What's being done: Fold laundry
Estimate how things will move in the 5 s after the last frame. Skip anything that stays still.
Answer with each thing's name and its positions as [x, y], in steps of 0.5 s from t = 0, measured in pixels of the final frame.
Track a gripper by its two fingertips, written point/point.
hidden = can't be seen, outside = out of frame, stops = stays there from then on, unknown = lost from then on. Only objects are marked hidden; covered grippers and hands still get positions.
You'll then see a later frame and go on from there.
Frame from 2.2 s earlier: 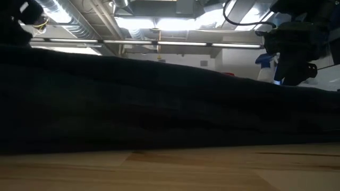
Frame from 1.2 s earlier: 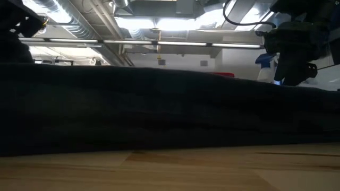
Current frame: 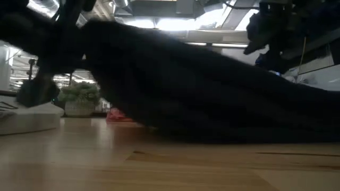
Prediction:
dark blue jeans: [202, 93] [212, 90] [212, 90] [212, 90] [212, 102] [212, 102] [219, 75] [206, 77] [212, 77] [222, 79] [231, 82]
robot's left gripper: [117, 71]/[117, 71] [139, 54]/[139, 54] [140, 63]/[143, 52] [141, 62]/[149, 30] [136, 99]/[150, 70] [147, 89]/[148, 87] outside outside outside outside outside
robot's right gripper: [245, 52]/[249, 72] [204, 45]/[208, 67] [196, 74]/[201, 90] [197, 79]/[202, 97] [196, 78]/[201, 96] [192, 68]/[198, 87] [213, 30]/[218, 48] [253, 54]/[256, 67] [217, 104]/[217, 104] [220, 115]/[220, 115] [221, 116]/[221, 116]

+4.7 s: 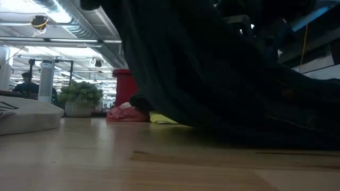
dark blue jeans: [226, 80] [234, 84] [229, 85] [224, 86] [221, 88] [225, 91] [240, 92] [258, 92] [270, 93] [274, 93] [274, 93]
robot's left gripper: outside outside outside outside outside outside [256, 2]/[256, 1] [285, 17]/[285, 17] [290, 21]/[297, 4] [295, 11]/outside [292, 16]/outside
robot's right gripper: [219, 114]/[219, 114] [223, 117]/[223, 117] [193, 45]/[193, 45] [170, 45]/[170, 45] [229, 58]/[229, 58] [252, 50]/[252, 50] [261, 51]/[261, 51] [279, 60]/[279, 60] [279, 62]/[279, 62] [283, 57]/[283, 57] [264, 22]/[264, 22]

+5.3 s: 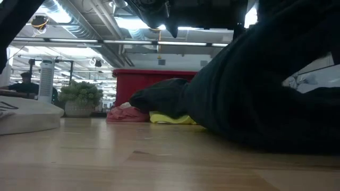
dark blue jeans: [274, 93] [278, 93] [279, 101] [305, 107] stops
robot's left gripper: [291, 21]/outside outside [228, 84]/[246, 63] [288, 8]/outside [263, 89]/[283, 62] [299, 65]/[325, 22] [294, 89]/[319, 54] outside outside [160, 8]/outside [157, 23]/[159, 7]
robot's right gripper: [272, 48]/[272, 48] [292, 31]/[292, 31] [314, 100]/[314, 100] outside outside outside outside outside [261, 27]/[264, 35] [227, 65]/[234, 70] [227, 87]/[231, 88]

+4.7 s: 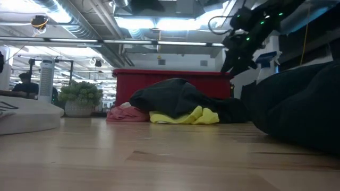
black shorts: [185, 102] [185, 102] [186, 102] [189, 97] [192, 79] [195, 62] [213, 74] [217, 86] [220, 95] stops
robot's left gripper: [162, 12]/outside [151, 33]/[154, 19] [151, 33]/[154, 17] [152, 34]/[154, 20] [163, 21]/[165, 7] outside [158, 19]/[157, 2] [160, 61]/[165, 47] [154, 84]/[159, 71] [161, 89]/[168, 76] [164, 85]/[165, 84]
robot's right gripper: [221, 72]/[228, 76] [228, 91]/[233, 93] [228, 97]/[233, 100] [226, 77]/[226, 77] [203, 9]/[203, 9] outside outside [237, 29]/[237, 29] [229, 35]/[229, 35] [225, 34]/[225, 34] [222, 36]/[222, 36]

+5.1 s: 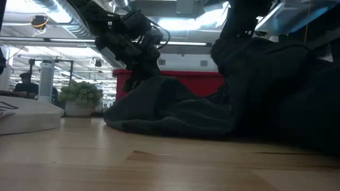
black shorts: [219, 94] [218, 95] [216, 96] [215, 97] [213, 95] [198, 78] [167, 68] [141, 66] [128, 73] [118, 79] [122, 79]
robot's left gripper: [165, 83]/[165, 83] [163, 32]/[163, 32] [157, 85]/[163, 73] [157, 109]/[170, 93] [169, 96]/[170, 96] [156, 9]/[156, 9] outside outside outside [66, 4]/[66, 4] outside
robot's right gripper: [221, 37]/[221, 37] [208, 36]/[208, 36] [209, 38]/[209, 38] [208, 39]/[208, 39] [207, 40]/[207, 40] [201, 16]/[201, 16] [194, 4]/[194, 4] [192, 2]/[192, 2] [200, 36]/[201, 39] [215, 44]/[221, 53] [201, 51]/[208, 59]

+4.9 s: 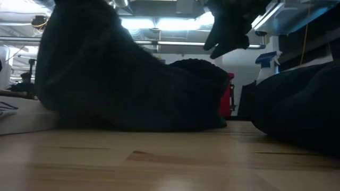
black shorts: [122, 79] [123, 79] [133, 54] [122, 49] [130, 26] [120, 45] [117, 72] [127, 87] [143, 92] [157, 98] [162, 103]
robot's right gripper: [205, 48]/[212, 57] [206, 66]/[208, 67] outside outside outside outside [215, 17]/[215, 17] [249, 38]/[249, 38] [271, 12]/[264, 31] [179, 34]/[181, 52] [171, 97]/[171, 98]

